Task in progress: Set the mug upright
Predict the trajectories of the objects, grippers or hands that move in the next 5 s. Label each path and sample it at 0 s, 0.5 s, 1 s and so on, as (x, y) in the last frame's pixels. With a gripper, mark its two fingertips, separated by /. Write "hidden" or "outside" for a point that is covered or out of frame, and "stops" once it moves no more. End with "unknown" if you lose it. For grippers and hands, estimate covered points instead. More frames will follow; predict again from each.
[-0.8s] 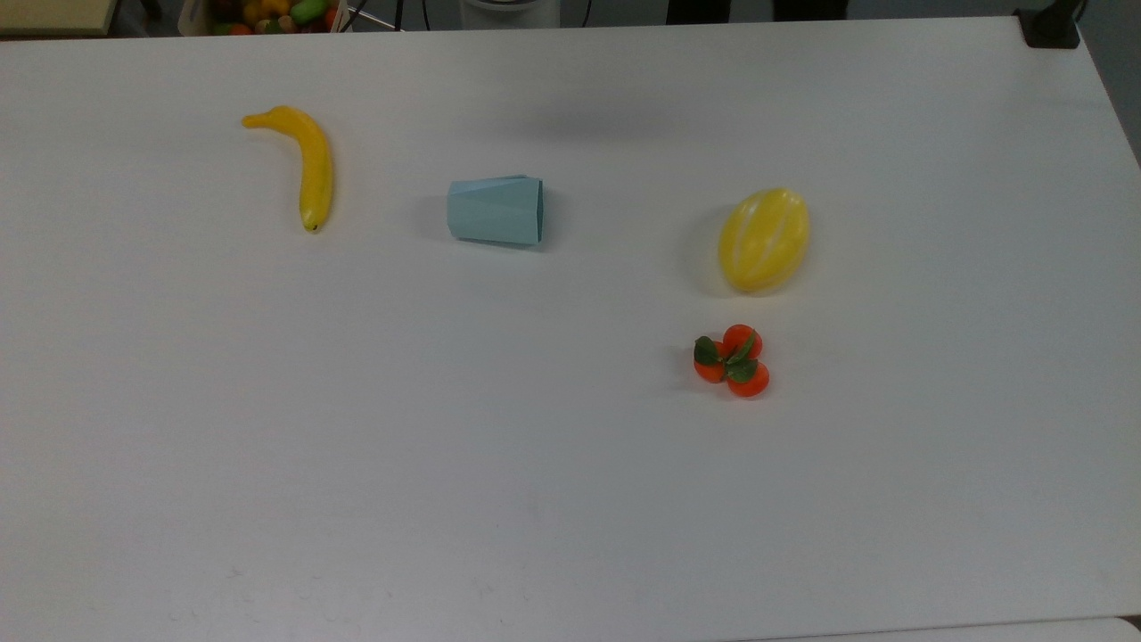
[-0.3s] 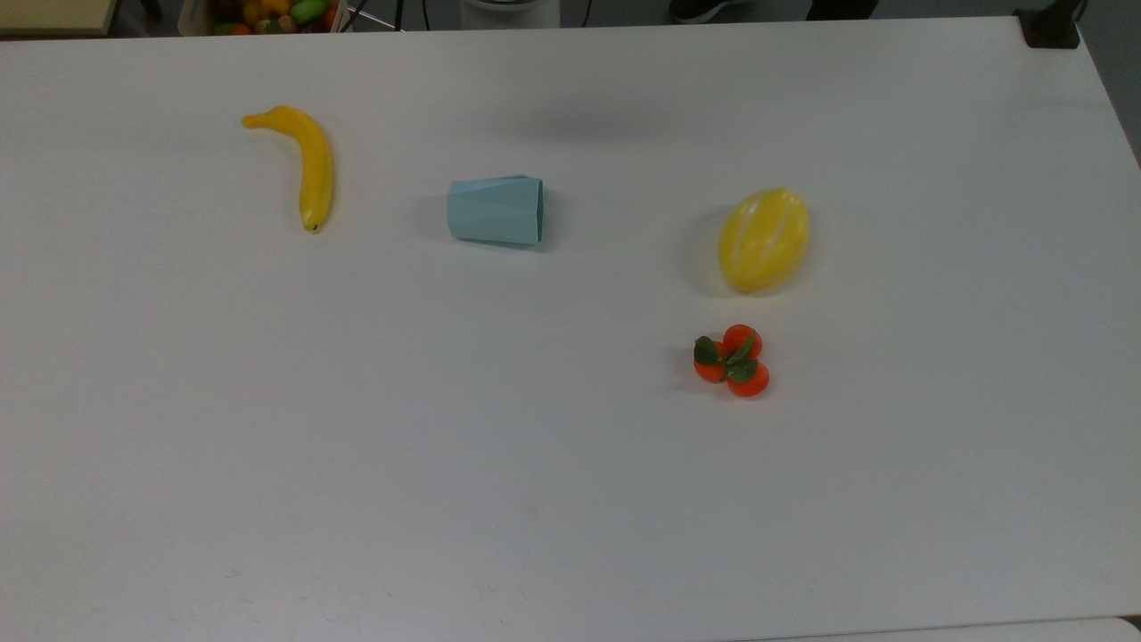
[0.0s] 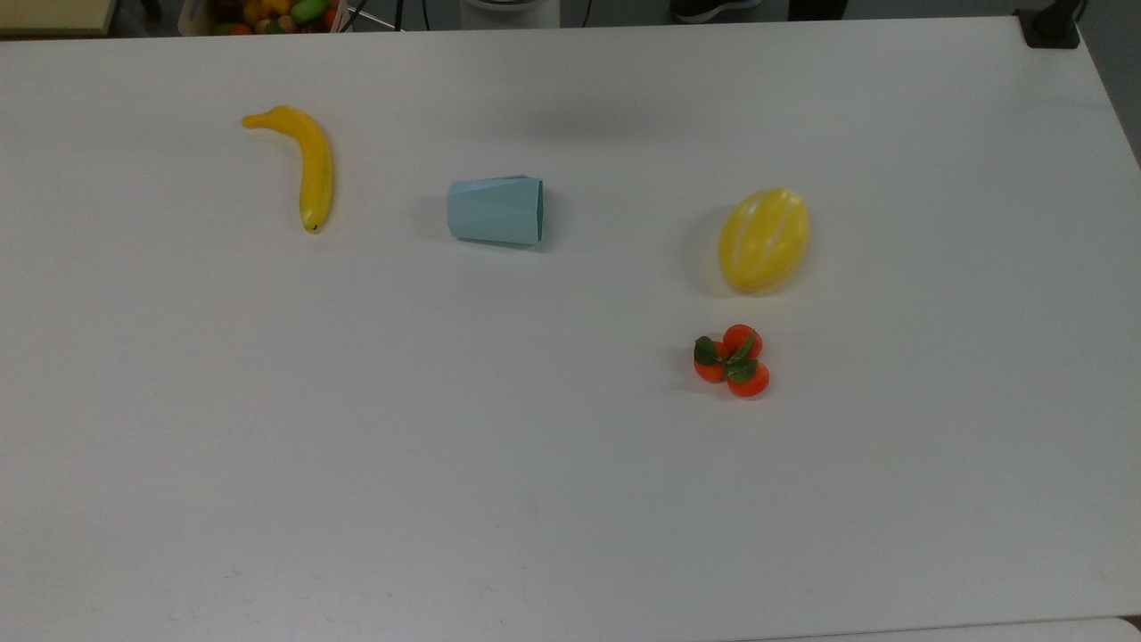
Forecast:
light blue hexagonal mug: (496, 210) (496, 210) (496, 210) (496, 210) (496, 210) (496, 210) (496, 210) (496, 210) (496, 210) (474, 207) (471, 204)
gripper: outside outside outside (423, 6)/(521, 7) (472, 15)/(567, 34) (509, 62)/(594, 91) (512, 112)/(588, 140) (497, 159)/(563, 190) (470, 171)/(533, 201) (453, 177)/(500, 200) (454, 181)/(476, 193)

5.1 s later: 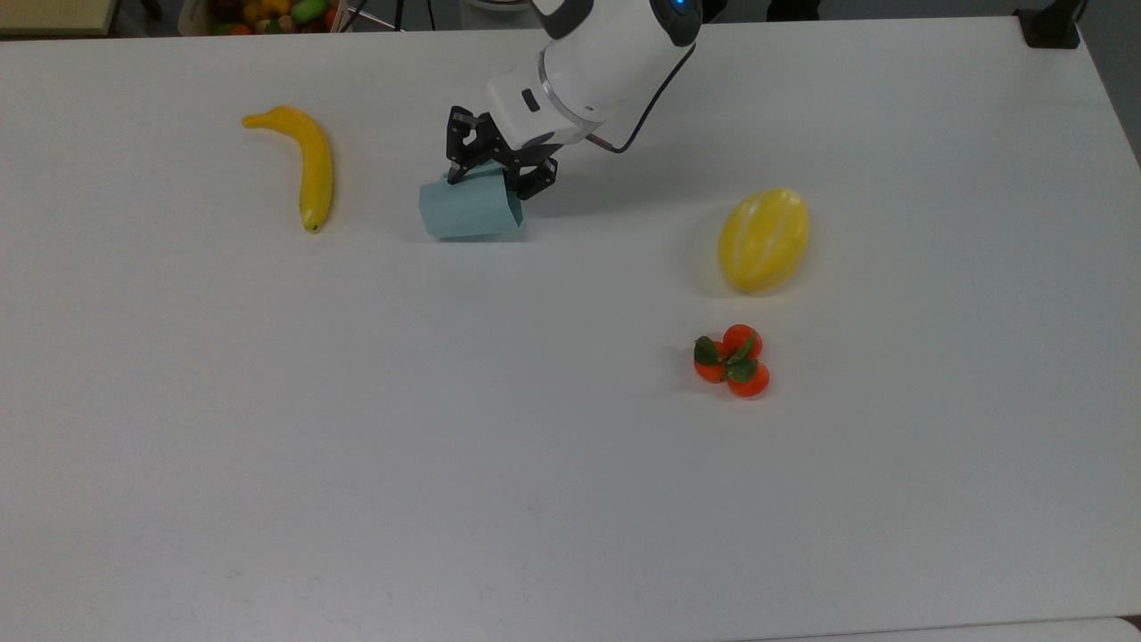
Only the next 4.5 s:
light blue hexagonal mug: (471, 203) (501, 177) (456, 146) (370, 214) (357, 269) (358, 295) (361, 307) (357, 312) stops
gripper: (456, 180)/(475, 190) (476, 165)/(484, 167) (428, 142)/(437, 143) (326, 213)/(335, 215) (313, 278)/(322, 279) (319, 298)/(328, 299) (324, 312)/(333, 313) (309, 312)/(349, 314) (263, 286)/(350, 292) (271, 89)/(364, 102)

